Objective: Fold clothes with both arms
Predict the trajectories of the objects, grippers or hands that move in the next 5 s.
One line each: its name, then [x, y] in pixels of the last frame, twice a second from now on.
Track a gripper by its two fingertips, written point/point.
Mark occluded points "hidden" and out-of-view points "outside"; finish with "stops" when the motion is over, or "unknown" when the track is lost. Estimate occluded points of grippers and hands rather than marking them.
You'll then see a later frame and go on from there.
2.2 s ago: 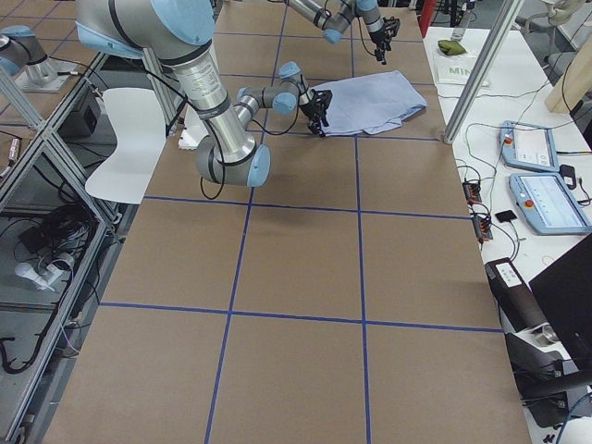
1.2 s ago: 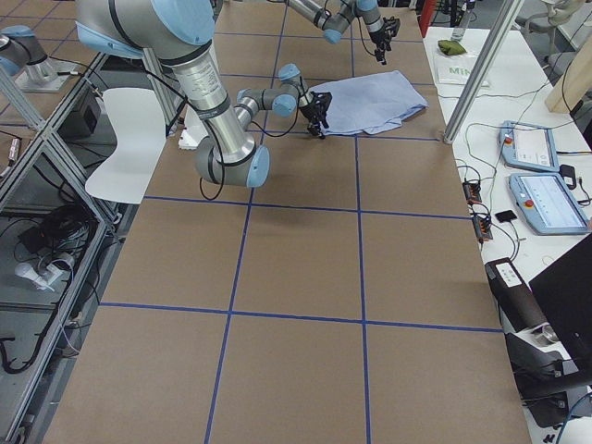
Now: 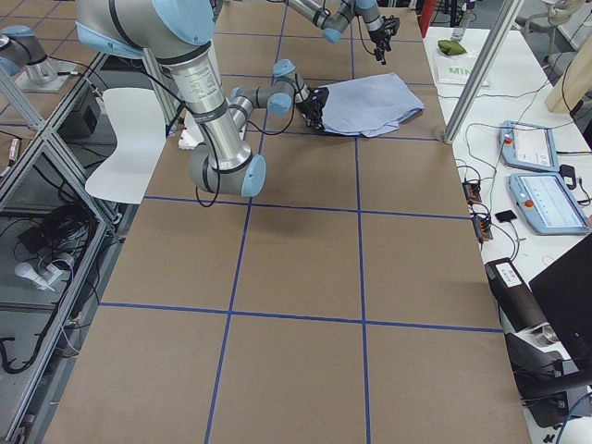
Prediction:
light blue shirt: [359, 105] [355, 108] [351, 111] [351, 112] [350, 112] [348, 113] [346, 114] [337, 117] [318, 122] stops
robot's left gripper: [388, 53]/[384, 66] [360, 61]/[358, 68] [306, 78]/[308, 82] [282, 94]/[287, 97] [279, 103]/[283, 106] [279, 106]/[282, 108] [280, 107]/[280, 107] [274, 91]/[274, 91] [263, 69]/[264, 69] [271, 64]/[271, 64] [299, 71]/[299, 71]
robot's right gripper: [323, 129]/[322, 129] [312, 126]/[312, 127] [310, 126]/[309, 127] [310, 126]/[309, 127] [310, 125]/[309, 126] [310, 125]/[309, 126] [310, 126]/[310, 126] [297, 126]/[297, 127] [272, 113]/[272, 114] [281, 105]/[280, 106] [313, 105]/[312, 106]

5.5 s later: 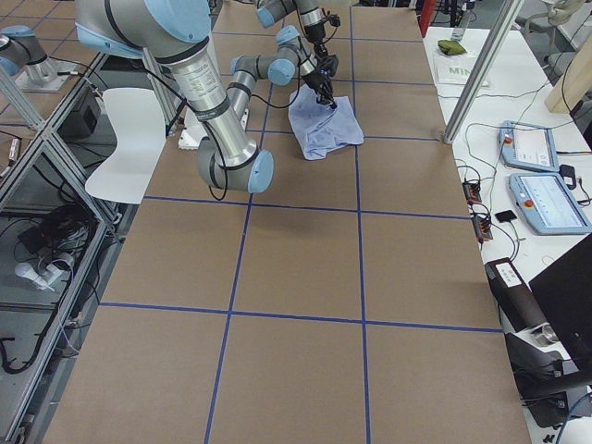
robot's left gripper: [331, 74]/[331, 74] [349, 88]/[349, 88] [351, 93]/[351, 93] [352, 77]/[352, 84] [353, 37]/[347, 47] outside/[347, 5] outside outside outside stops
robot's right gripper: [339, 108]/[338, 109] [355, 119]/[355, 119] [357, 122]/[356, 124] [362, 105]/[362, 118] [360, 119]/[364, 134] [350, 179]/[363, 198] [305, 248]/[317, 274] [282, 271]/[290, 301] [275, 276]/[279, 308] stops

